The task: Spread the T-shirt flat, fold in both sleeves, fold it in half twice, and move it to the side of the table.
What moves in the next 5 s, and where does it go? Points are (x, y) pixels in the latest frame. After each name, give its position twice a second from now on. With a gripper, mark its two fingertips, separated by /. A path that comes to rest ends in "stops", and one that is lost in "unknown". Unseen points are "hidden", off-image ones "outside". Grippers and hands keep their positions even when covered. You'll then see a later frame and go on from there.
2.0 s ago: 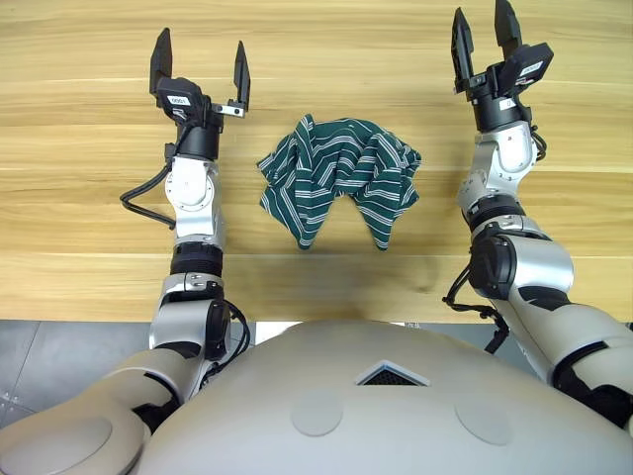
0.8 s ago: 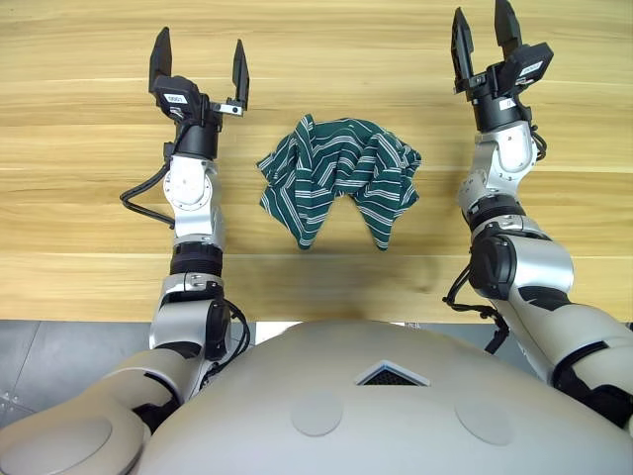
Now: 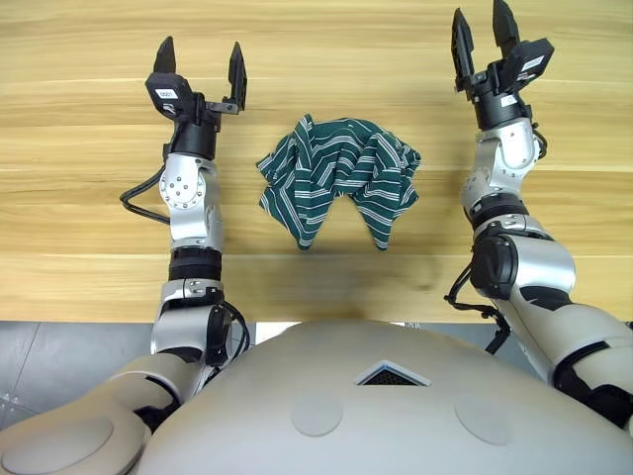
green striped T-shirt: (339, 171) (339, 171) (340, 172) (340, 172) (341, 172) (342, 172) (343, 172) (343, 165) (343, 131) (343, 97) (342, 58)
left gripper: (170, 37)/(236, 42) (218, 129)/(282, 147) (274, 155)/(333, 190) (267, 148)/(325, 177) (266, 145)/(323, 173) (271, 141)/(327, 169) (280, 153)/(329, 178) (280, 147)/(309, 161) (251, 98)/(274, 113) (223, 48)/(240, 64) (200, 8)/(213, 25)
right gripper: (458, 8)/(497, 0) (433, 141)/(464, 114) (373, 197)/(398, 173) (378, 179)/(405, 156) (377, 167)/(408, 146) (381, 160)/(400, 148) (388, 166)/(393, 163) (388, 165)/(393, 162) outside outside outside

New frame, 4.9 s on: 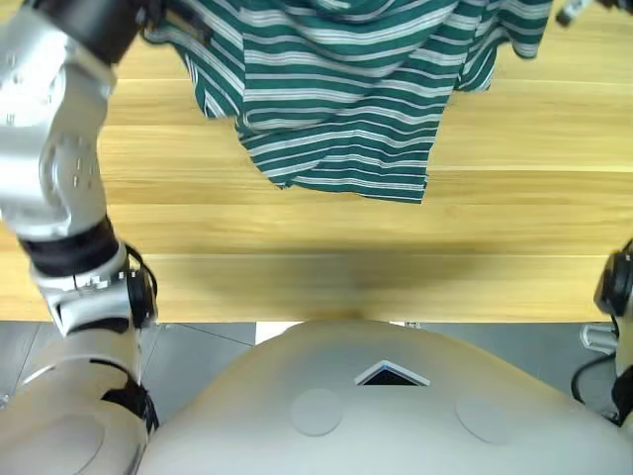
green striped T-shirt: (343, 69) (336, 12) (321, 8) (341, 14) (347, 110) (347, 132) (346, 132) (350, 132) (357, 166) (354, 172) (350, 170)
left gripper: (200, 8)/(213, 25) outside outside outside (261, 185)/(265, 189) (264, 194)/(269, 221) (241, 198)/(261, 233) (170, 181)/(201, 194) (181, 176)/(215, 181) (287, 135)/(323, 166) (310, 160)/(339, 192)
right gripper: outside outside outside outside (443, 199)/(444, 194) (445, 207)/(447, 186) (471, 155)/(482, 118) (374, 161)/(382, 130) (355, 199)/(356, 171) (374, 104)/(382, 71) (412, 50)/(429, 47)

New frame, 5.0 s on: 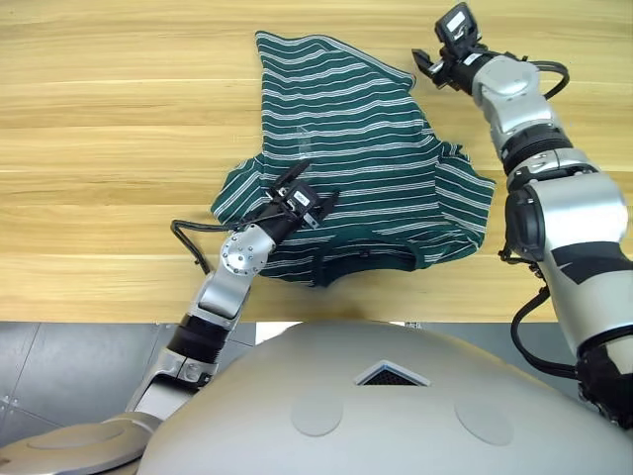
green striped T-shirt: (350, 170) (330, 181) (331, 184) (337, 183) (346, 180) (348, 179) (345, 178) (339, 177) stops
left gripper: (310, 160)/(339, 192) (292, 174)/(318, 205) (293, 177)/(319, 207) (294, 179)/(321, 209) (299, 180)/(325, 209) (265, 139)/(303, 166) (189, 111)/(239, 128) (147, 185)/(187, 185) (161, 205)/(193, 202) (188, 211)/(213, 210) (198, 205)/(212, 204)
right gripper: (412, 50)/(429, 47) (394, 64)/(414, 44) (387, 92)/(404, 69) (404, 100)/(414, 83) (421, 59)/(430, 52) (372, 58)/(387, 45) (327, 108)/(340, 87) (317, 82)/(332, 59) (336, 107)/(351, 84) (363, 144)/(378, 122) (366, 152)/(380, 130)

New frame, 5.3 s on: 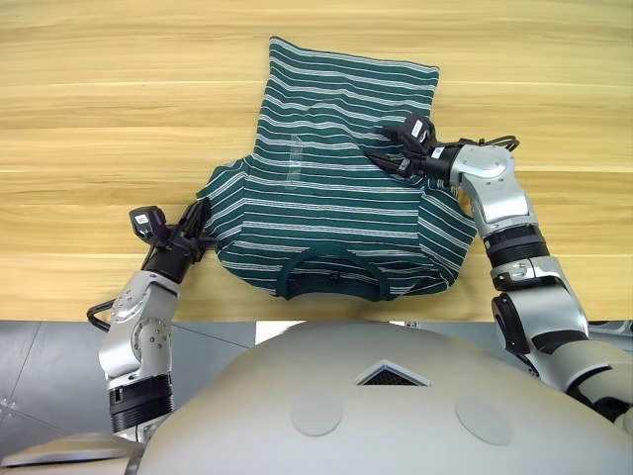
green striped T-shirt: (340, 179) (349, 178) (356, 178) (358, 178) (358, 178) (352, 174) (340, 165) (329, 155) stops
left gripper: (202, 200)/(209, 198) (251, 192)/(258, 192) (301, 213)/(306, 216) (318, 216)/(331, 230) (309, 105)/(330, 130) (305, 55)/(326, 75) (305, 81)/(326, 89) (294, 73)/(315, 80) outside (292, 72)/(316, 79) (291, 185)/(310, 203)
right gripper: (364, 152)/(378, 131) (374, 130)/(390, 108) (383, 112)/(401, 89) (381, 109)/(400, 84) (404, 110)/(424, 85) (438, 140)/(461, 117) (459, 179)/(483, 160) (446, 176)/(466, 165) (437, 164)/(453, 157) (433, 166)/(444, 162) (431, 162)/(436, 161)

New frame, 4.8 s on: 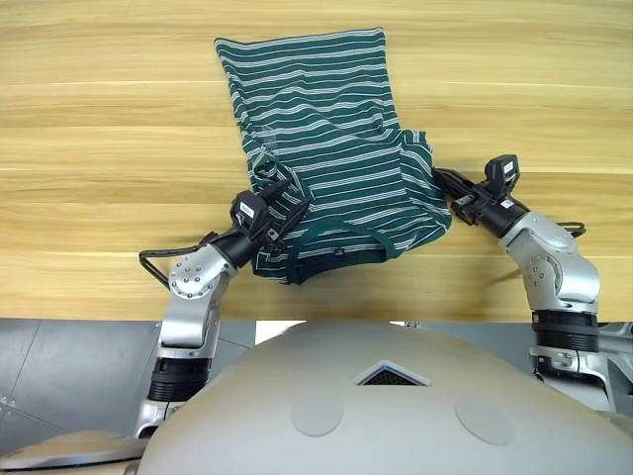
left gripper: (292, 179)/(312, 198) (289, 194)/(308, 211) (290, 191)/(309, 210) (292, 189)/(310, 209) (265, 177)/(286, 199) (197, 153)/(225, 174) (190, 177)/(210, 205) (231, 206)/(240, 236) (264, 211)/(266, 242) (278, 220)/(276, 245) (284, 233)/(284, 247)
right gripper: (432, 169)/(437, 168) (429, 151)/(434, 150) (403, 176)/(412, 165) (376, 201)/(389, 179) (380, 203)/(397, 171) (429, 172)/(451, 129) (440, 197)/(451, 146) (424, 217)/(422, 163) (416, 225)/(408, 180) (416, 232)/(407, 201) (418, 232)/(412, 213)

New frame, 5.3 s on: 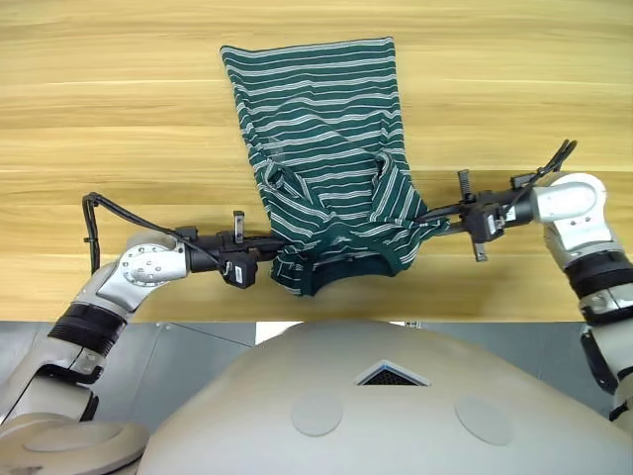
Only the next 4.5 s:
green striped T-shirt: (328, 165) (363, 212) (360, 157) (359, 137) (357, 131) (356, 130) (346, 131) (318, 166) (405, 188) (405, 189)
left gripper: (288, 241)/(288, 247) (280, 269)/(280, 277) (294, 140)/(294, 146) (291, 101)/(294, 107) (276, 88)/(297, 98) (189, 37)/(240, 42) (129, 0)/(196, 5) (133, 0)/(196, 14) (130, 0)/(206, 10) (146, 0)/(228, 22)
right gripper: (418, 232)/(414, 221) (461, 284)/(455, 275) (444, 148)/(442, 142) (435, 101)/(436, 95) (441, 71)/(466, 47) (349, 121)/(375, 78) (273, 164)/(296, 114) (277, 226)/(273, 171) (451, 205)/(447, 132) (371, 177)/(398, 134)

